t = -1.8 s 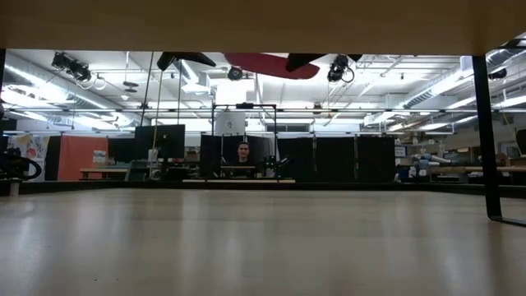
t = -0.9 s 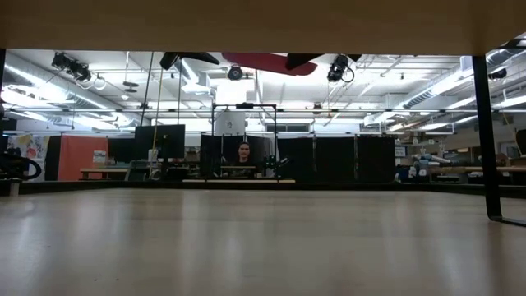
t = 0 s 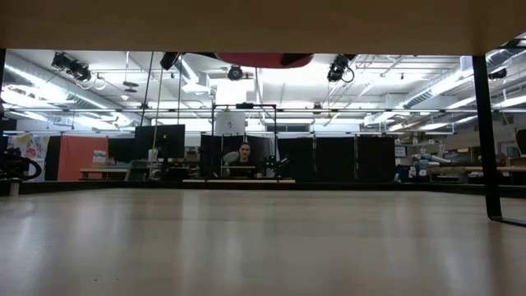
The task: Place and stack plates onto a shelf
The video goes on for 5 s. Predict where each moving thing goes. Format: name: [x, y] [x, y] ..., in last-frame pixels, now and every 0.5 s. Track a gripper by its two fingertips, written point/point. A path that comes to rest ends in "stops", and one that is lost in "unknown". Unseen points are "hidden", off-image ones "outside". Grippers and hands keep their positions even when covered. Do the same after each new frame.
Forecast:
red plate: [264, 54] [255, 50] [249, 46] [243, 43] [237, 40] [235, 39] hidden hidden hidden hidden hidden
left gripper: [222, 60]/[220, 45] [219, 60]/[219, 51] [220, 60]/[220, 51] [221, 60]/[221, 51] [223, 59]/[222, 50] [222, 57]/[221, 48] [221, 47]/[220, 39] outside outside outside outside
right gripper: [282, 64]/[283, 52] [275, 56]/[277, 41] outside outside outside outside outside outside outside outside outside

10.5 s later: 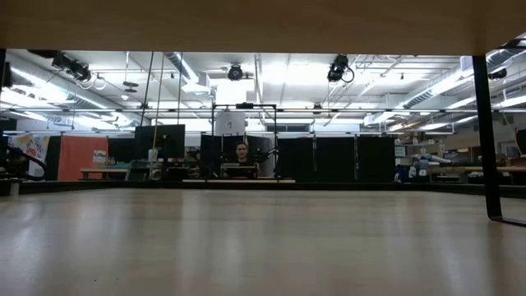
white plate: hidden hidden hidden hidden hidden hidden hidden hidden [1, 125] [7, 124] [23, 132]

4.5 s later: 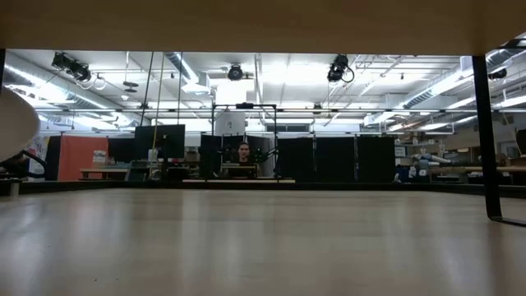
white plate: [7, 124] [23, 132] [76, 132] [137, 130] [197, 109] hidden hidden hidden hidden hidden hidden
left gripper: outside outside [48, 98]/[51, 91] [114, 101]/[116, 94] [167, 91]/[170, 85] outside outside outside outside outside outside

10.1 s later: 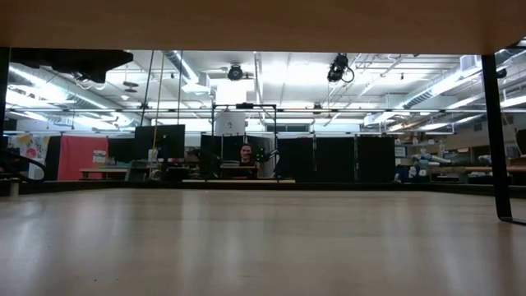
left gripper: [133, 59]/[131, 54] [133, 56]/[131, 51] [133, 53]/[131, 48] [133, 53]/[131, 48] [133, 53]/[131, 48] [133, 53]/[131, 48] [133, 53]/[131, 48] [137, 65]/[135, 61] [145, 79]/[143, 75] [149, 86]/[147, 82] [150, 95]/[148, 90]

